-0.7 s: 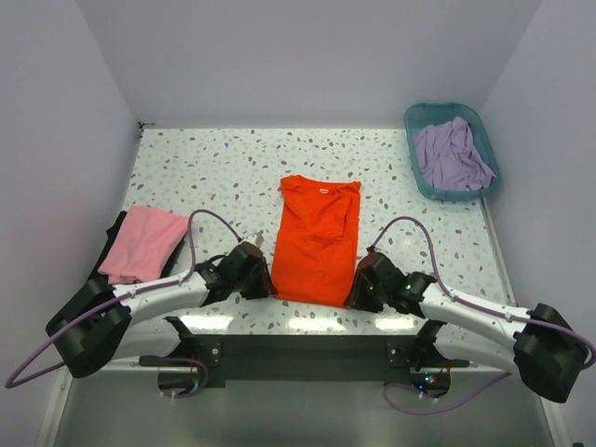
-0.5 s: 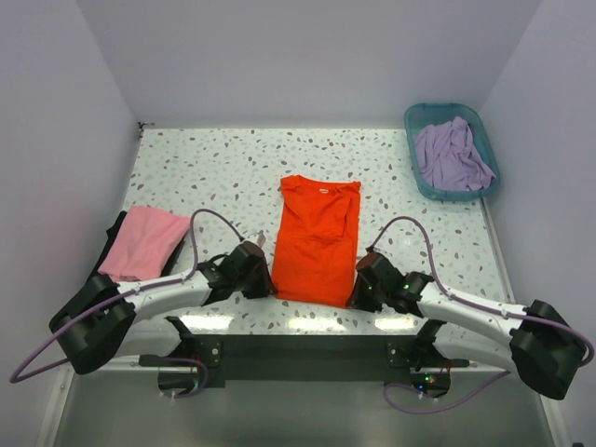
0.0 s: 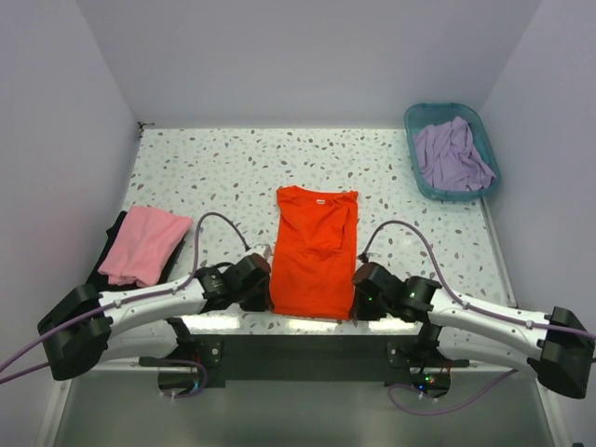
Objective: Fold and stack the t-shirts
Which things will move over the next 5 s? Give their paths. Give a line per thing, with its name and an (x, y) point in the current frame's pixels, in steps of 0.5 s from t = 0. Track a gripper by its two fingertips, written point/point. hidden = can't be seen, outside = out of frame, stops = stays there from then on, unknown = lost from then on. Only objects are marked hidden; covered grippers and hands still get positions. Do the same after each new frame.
orange t-shirt: (315, 252) (318, 239) (318, 225) (318, 209) (318, 206) (317, 206) (316, 206) (314, 207) (309, 207) (309, 207) (304, 206)
robot's left gripper: (272, 305)/(272, 305) (286, 265)/(286, 265) (283, 224)/(283, 224) (291, 166)/(294, 164) (272, 163)/(278, 160) (288, 198)/(288, 198) (285, 203)/(285, 203) (259, 199)/(278, 192) (262, 210)/(281, 203) (280, 211)/(290, 208) (276, 210)/(276, 210)
robot's right gripper: (350, 314)/(350, 314) (352, 281)/(352, 281) (359, 239)/(359, 239) (352, 177)/(357, 178) (346, 176)/(366, 182) (337, 200)/(357, 203) (338, 200)/(363, 204) (335, 201)/(360, 204) (321, 193)/(344, 195) (314, 190)/(336, 191) (322, 183)/(349, 185)

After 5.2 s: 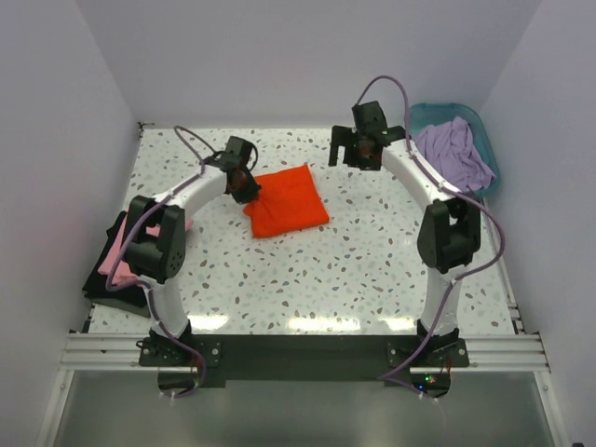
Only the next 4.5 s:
orange t-shirt: (286, 201) (218, 182) (188, 186) (166, 183) (150, 183) (150, 212) (151, 237) (150, 238) (148, 238) (145, 237)
robot's left gripper: (255, 199)/(256, 199) (200, 171)/(200, 170) (163, 175)/(164, 175) (148, 162)/(148, 162) (135, 161)/(135, 160) (126, 191)/(126, 191) (123, 284)/(137, 252) (118, 250)/(135, 218) (195, 221)/(224, 204) (261, 233)/(294, 232)
robot's right gripper: (331, 165)/(360, 168) (326, 177)/(356, 179) (317, 183)/(347, 184) (313, 185)/(343, 185) (311, 186)/(341, 186) (307, 194)/(338, 192) (310, 222)/(341, 217) (312, 219)/(344, 215) (319, 225)/(351, 221) (339, 229)/(372, 227)

